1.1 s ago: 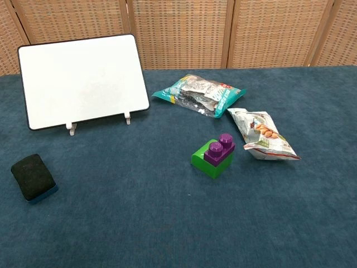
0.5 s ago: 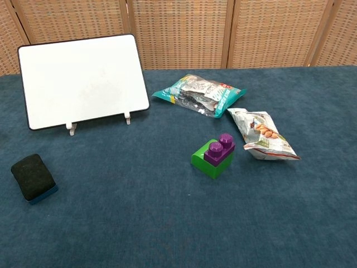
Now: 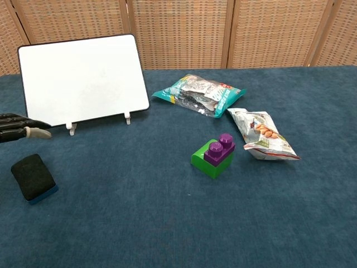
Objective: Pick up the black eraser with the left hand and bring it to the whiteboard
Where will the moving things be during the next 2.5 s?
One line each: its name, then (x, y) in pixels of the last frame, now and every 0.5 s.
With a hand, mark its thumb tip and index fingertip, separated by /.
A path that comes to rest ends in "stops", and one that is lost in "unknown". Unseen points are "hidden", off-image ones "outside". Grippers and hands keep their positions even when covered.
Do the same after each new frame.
black eraser with blue base: (35, 179) (34, 179) (34, 169) (56, 106) (73, 79) (74, 77)
left robot hand: (0, 186)/(51, 136) (16, 200)/(66, 159) (26, 189)/(52, 164) (54, 125)/(71, 101) (74, 97)/(86, 75) (75, 93)/(85, 72)

